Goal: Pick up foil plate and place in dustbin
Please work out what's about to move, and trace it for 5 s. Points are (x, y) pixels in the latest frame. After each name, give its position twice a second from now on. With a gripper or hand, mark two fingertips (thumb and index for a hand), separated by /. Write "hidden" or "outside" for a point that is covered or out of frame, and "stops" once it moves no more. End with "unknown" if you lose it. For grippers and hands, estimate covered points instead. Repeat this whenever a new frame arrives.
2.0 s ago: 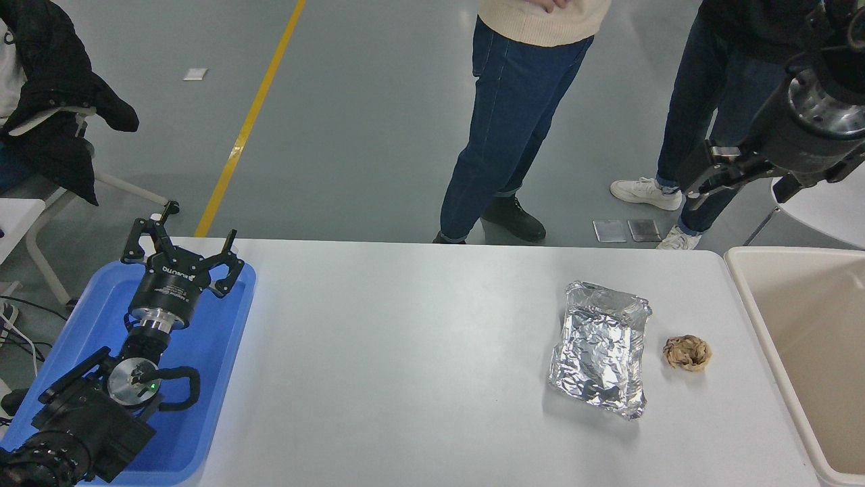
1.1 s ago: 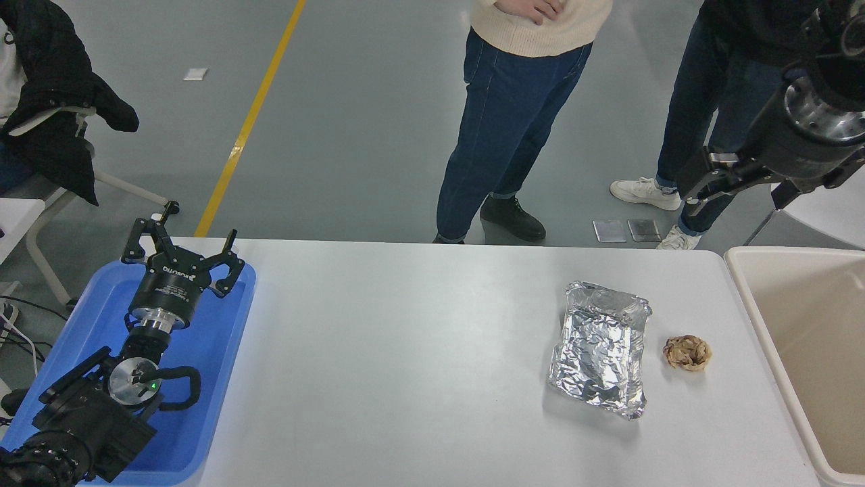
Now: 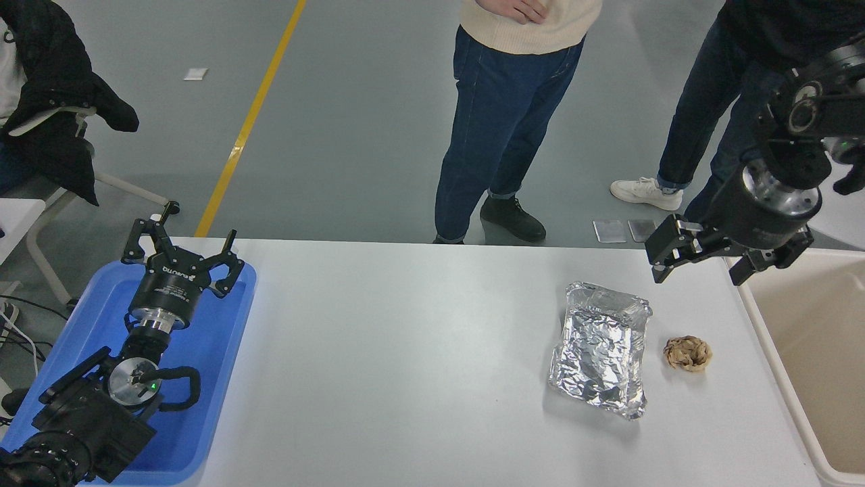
aluminium foil tray: (600, 349) (600, 349) (600, 349) (600, 349) (600, 349) (599, 350) (592, 356) (574, 353) (585, 251) (612, 170) (677, 151)
left hand of person in cream sweater: (543, 5)/(542, 22) (531, 4)/(533, 22) (532, 7)/(535, 24) (535, 7)/(537, 24) (533, 6)/(535, 24) (531, 4)/(534, 23) (528, 3)/(531, 20) (535, 4)/(538, 22) (547, 4)/(546, 22) (565, 0)/(561, 14) (558, 0)/(554, 3)
robot's right gripper: (663, 284)/(734, 287) (647, 311)/(710, 330) (630, 321)/(687, 341) (605, 347)/(657, 367) (625, 363)/(648, 372) (632, 373)/(632, 373) (629, 387)/(629, 387) (617, 383)/(617, 383) (632, 270)/(632, 270) (659, 201)/(659, 201) (720, 185)/(720, 185)

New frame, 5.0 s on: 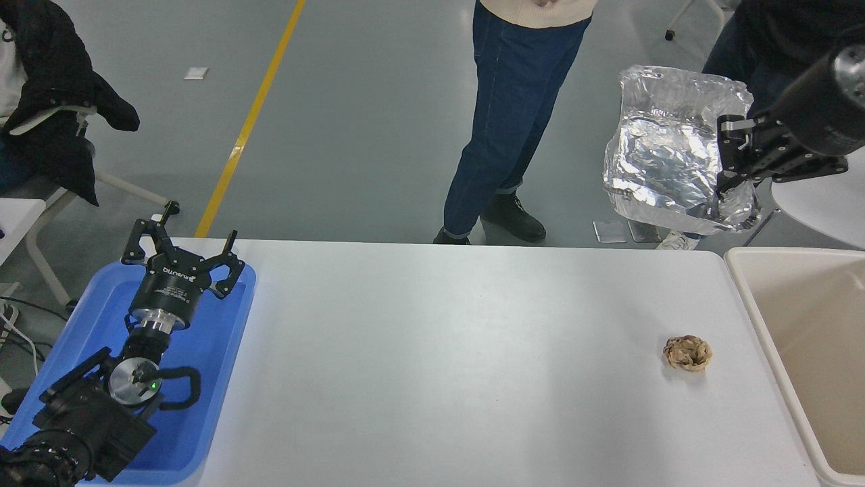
aluminium foil tray: (679, 150) (839, 189) (858, 265) (864, 307) (864, 325) (862, 344) hidden hidden hidden hidden hidden
left hand of person in cream sweater: (558, 0)/(554, 3) outside outside (476, 0)/(469, 14) (449, 1)/(444, 15) (413, 4)/(410, 19) (410, 4)/(406, 19) (448, 1)/(443, 14) (499, 0)/(493, 7) (506, 0)/(499, 7) (438, 7)/(437, 24)
hand of person in black top: outside outside outside (847, 16)/(835, 34) (849, 21)/(840, 38) (850, 29)/(845, 45) (854, 29)/(852, 44) outside (858, 23)/(857, 38) (840, 15)/(838, 31) (821, 14)/(823, 28)
robot's right gripper: (724, 185)/(724, 185) outside outside outside outside outside outside outside (849, 340)/outside (802, 328)/outside (744, 271)/(826, 264)

